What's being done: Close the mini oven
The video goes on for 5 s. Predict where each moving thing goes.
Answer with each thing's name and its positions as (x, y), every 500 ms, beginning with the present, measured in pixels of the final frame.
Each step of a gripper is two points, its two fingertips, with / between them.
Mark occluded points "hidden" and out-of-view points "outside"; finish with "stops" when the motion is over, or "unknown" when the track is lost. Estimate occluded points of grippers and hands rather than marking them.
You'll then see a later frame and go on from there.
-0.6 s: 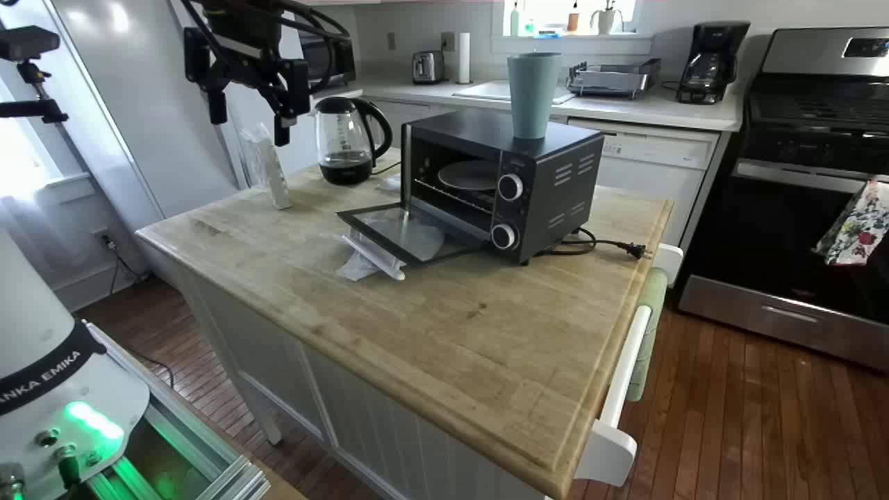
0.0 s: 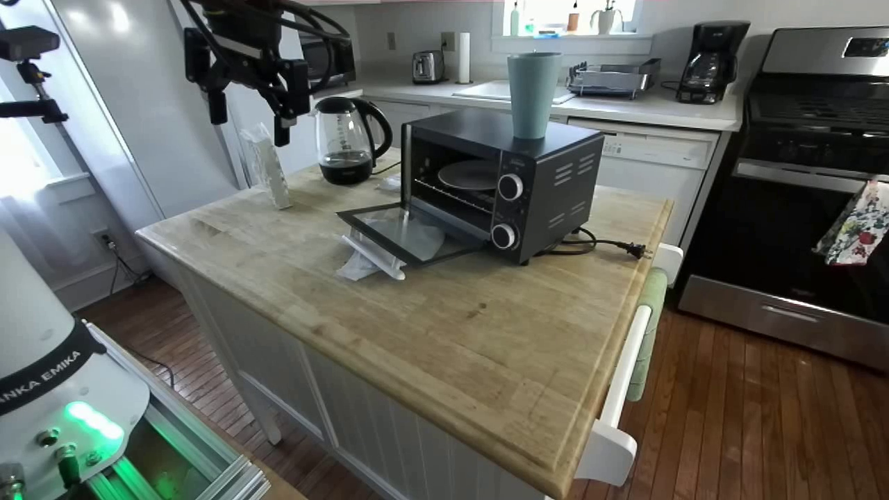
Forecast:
mini oven glass door: (406, 235) (406, 235) (406, 235) (406, 235) (406, 235) (406, 235) (406, 235) (406, 233) (406, 231) (408, 216) (418, 203)
gripper: (283, 145)/(226, 126) (335, 191)/(295, 160) (387, 237)/(363, 197) (410, 254)/(387, 214) (416, 265)/(394, 223) (428, 290)/(413, 252) (427, 290)/(423, 275) (420, 282)/(420, 281) (423, 273)/(423, 273) (427, 250)/(427, 249) (441, 220)/(441, 220)

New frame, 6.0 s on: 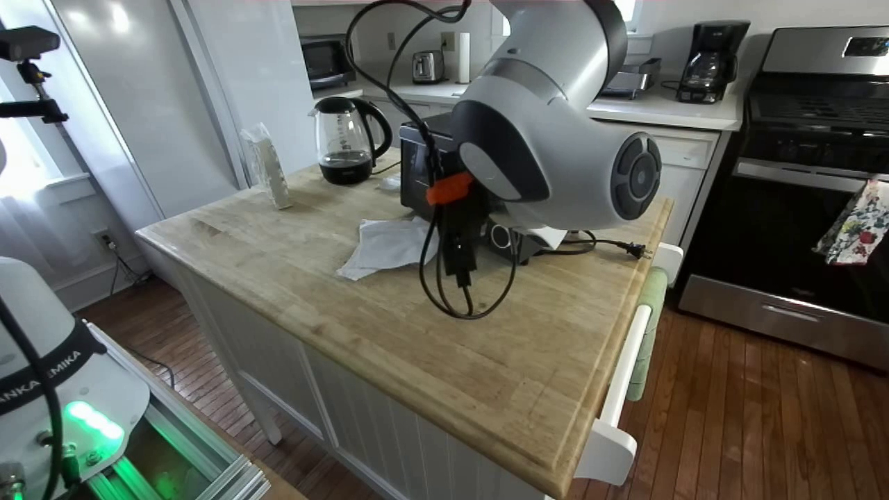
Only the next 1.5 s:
gripper: (446, 204)/(445, 204) (438, 200)/(436, 195) (462, 164)/(442, 133) (424, 123)/(391, 89)

